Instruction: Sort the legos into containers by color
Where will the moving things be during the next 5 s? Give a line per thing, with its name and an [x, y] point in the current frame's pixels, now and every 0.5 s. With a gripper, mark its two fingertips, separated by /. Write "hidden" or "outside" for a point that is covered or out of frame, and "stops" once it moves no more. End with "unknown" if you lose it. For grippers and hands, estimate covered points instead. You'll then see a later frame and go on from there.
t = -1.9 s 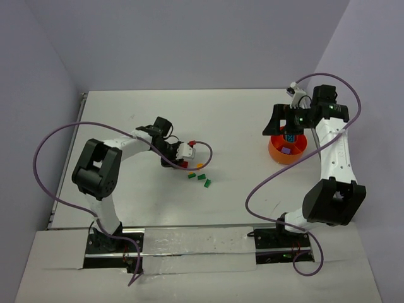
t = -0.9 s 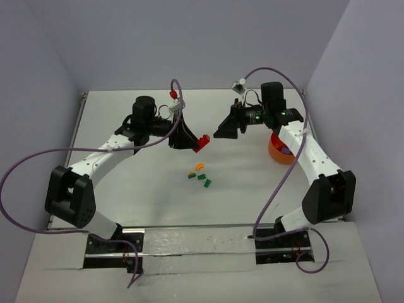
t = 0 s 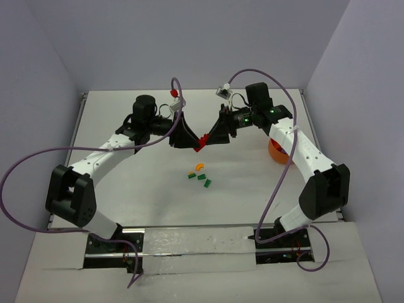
red lego brick: [201, 143] [202, 142] [256, 135] [293, 137] [312, 138] [307, 138] [304, 138] hidden hidden hidden hidden
robot's left gripper: [200, 142]/[201, 145] [202, 140]/[202, 145] [185, 129]/[193, 140] [177, 120]/[189, 130] [170, 116]/[187, 122] [169, 115]/[186, 121] [169, 115]/[185, 121] [164, 113]/[180, 118] [155, 116]/[169, 119] stops
robot's right gripper: [205, 142]/[207, 136] [205, 140]/[207, 137] [259, 134]/[263, 131] [311, 144]/[318, 143] [311, 133]/[319, 133] [304, 133]/[312, 133] [300, 135]/[309, 135] [282, 125]/[296, 123] [220, 153]/[226, 146] [208, 177]/[214, 169] [204, 186]/[213, 176]

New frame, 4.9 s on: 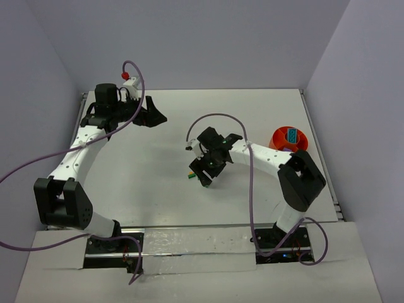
robot's right gripper: [203, 185]/[212, 174] [204, 188]/[213, 177] [204, 188]/[210, 181] [205, 187]/[209, 181] [238, 136]/[243, 133] [281, 118]/[288, 119] [286, 117]/[293, 118] [287, 122]/[294, 122] [287, 125]/[294, 125] stops

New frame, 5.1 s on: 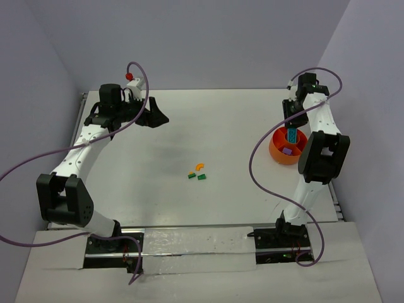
robot's right gripper: [286, 128]/[294, 128] [283, 130]/[296, 129] [281, 104]/[300, 102] [214, 167]/[220, 156] [206, 183]/[207, 173] [202, 180]/[203, 172] [200, 181]/[200, 174] [202, 180]/[202, 177] [243, 125]/[245, 123] [299, 118]/[302, 117] [301, 127]/[303, 126]

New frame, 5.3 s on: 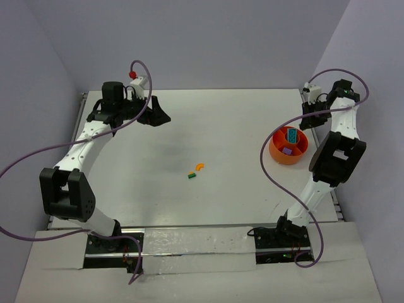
robot's left gripper: [157, 114]/[170, 118] [158, 115]/[172, 119] [158, 115]/[172, 119] [158, 115]/[172, 119] [158, 116]/[172, 120] [154, 114]/[168, 116] [143, 111]/[156, 112] [145, 112]/[157, 113] [145, 113]/[157, 114] [145, 112]/[157, 114] [146, 116]/[158, 117]
robot's right gripper: [301, 128]/[303, 127] [299, 129]/[301, 128] [296, 129]/[298, 128] [294, 130]/[298, 129] [294, 125]/[298, 124] [249, 110]/[262, 100] [195, 176]/[198, 164] [193, 183]/[194, 175] [194, 179]/[194, 171] [193, 178]/[193, 172] [195, 177]/[195, 176]

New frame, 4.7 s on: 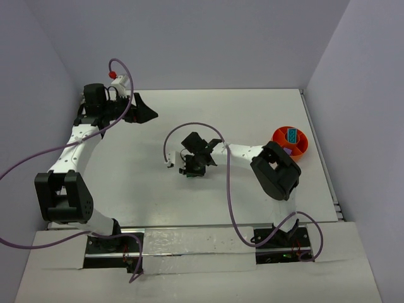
robot's left gripper: [145, 112]/[157, 114] [148, 122]/[159, 123] [178, 156]/[184, 158] [185, 164]/[189, 165] [189, 167]/[192, 167] [192, 168]/[193, 168] [191, 168]/[195, 168] [192, 168]/[194, 168] stops
robot's right gripper: [193, 176]/[193, 173] [197, 176]/[197, 175] [199, 165]/[199, 163] [199, 168]/[198, 166] [196, 170]/[196, 168] stops

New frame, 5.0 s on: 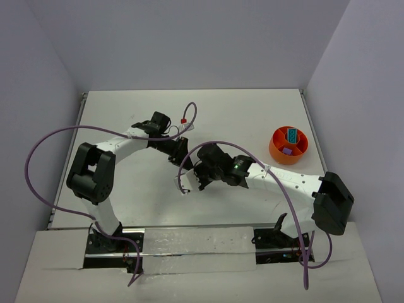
green lego brick: hidden hidden hidden [299, 116] [306, 121] [298, 126] hidden hidden hidden hidden hidden
robot's left gripper: [194, 170]/[195, 170] [186, 162]/[187, 161] [180, 147]/[181, 148] [181, 137]/[182, 137] [181, 138]/[182, 139] [181, 139]/[183, 139] [181, 139]/[182, 139] [181, 139]/[183, 139] [183, 137]/[184, 137] [190, 134]/[190, 134] [192, 127]/[192, 126]
robot's right gripper: [196, 171]/[196, 169] [200, 177]/[199, 175] [230, 139]/[230, 137] [302, 120]/[303, 119] [308, 126]/[309, 125] [299, 130]/[299, 128] [299, 135]/[299, 134] [297, 137]/[300, 132] [299, 134]/[305, 125] [307, 106]/[321, 95] [220, 114]/[229, 103]

